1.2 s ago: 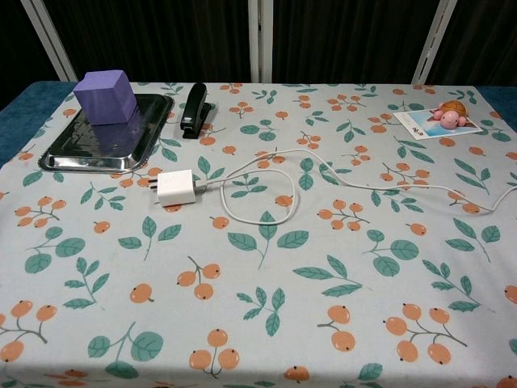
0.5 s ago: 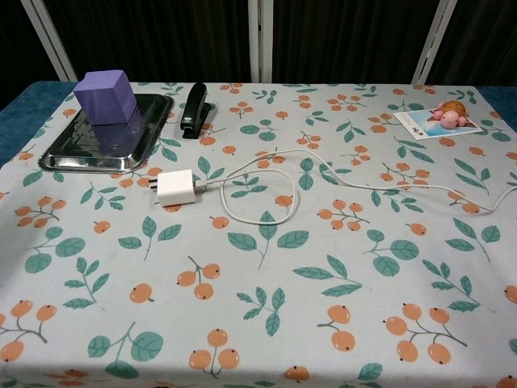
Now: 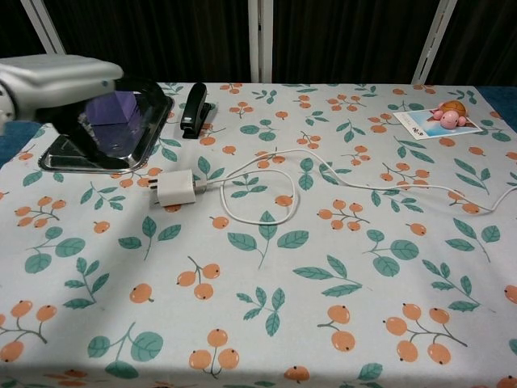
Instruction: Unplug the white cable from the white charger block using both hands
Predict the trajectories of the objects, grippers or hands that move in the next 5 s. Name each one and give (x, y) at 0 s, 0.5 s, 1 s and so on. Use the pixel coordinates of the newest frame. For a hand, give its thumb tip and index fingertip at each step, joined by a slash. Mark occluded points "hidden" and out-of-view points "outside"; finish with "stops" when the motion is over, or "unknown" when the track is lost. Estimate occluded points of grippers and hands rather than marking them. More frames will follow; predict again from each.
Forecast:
white charger block: (175, 188) (175, 188) (174, 184) (172, 178) (177, 173) (206, 155) (242, 140) (254, 141) (262, 140) (257, 139) (225, 146)
white USB cable: (317, 183) (317, 183) (316, 183) (315, 183) (317, 182) (328, 179) (342, 177) (347, 178) (349, 178) (350, 178) (356, 178)
left robot hand: (126, 165)/(164, 101) (187, 201)/(220, 144) (172, 198)/(196, 150) (164, 192)/(180, 159) (174, 188)/(187, 156) (205, 172)/(217, 136) (241, 159)/(253, 120) (254, 160)/(265, 120) (261, 159)/(272, 119) (257, 158)/(268, 118) (224, 166)/(236, 127)
right robot hand: outside outside outside outside outside outside (346, 140)/(330, 106) (309, 143)/(303, 123) (288, 147)/(288, 131) (291, 145)/(292, 130) (322, 147)/(320, 133)

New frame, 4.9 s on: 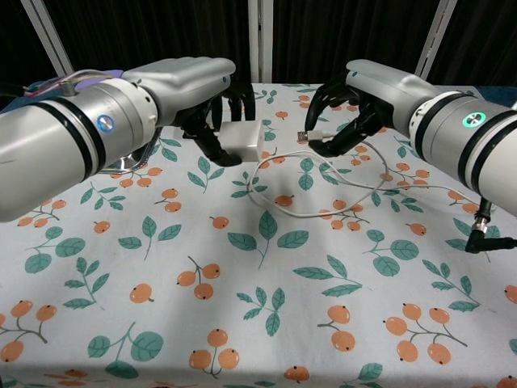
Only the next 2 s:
white charger block: (240, 141) (187, 166) (178, 181) stops
left robot hand: (239, 161)/(250, 120) (183, 181)/(198, 140) (166, 188)/(189, 131) outside outside
right robot hand: (310, 144)/(309, 129) (356, 163)/(350, 130) (395, 170)/(388, 88) (491, 129)/(509, 40) outside

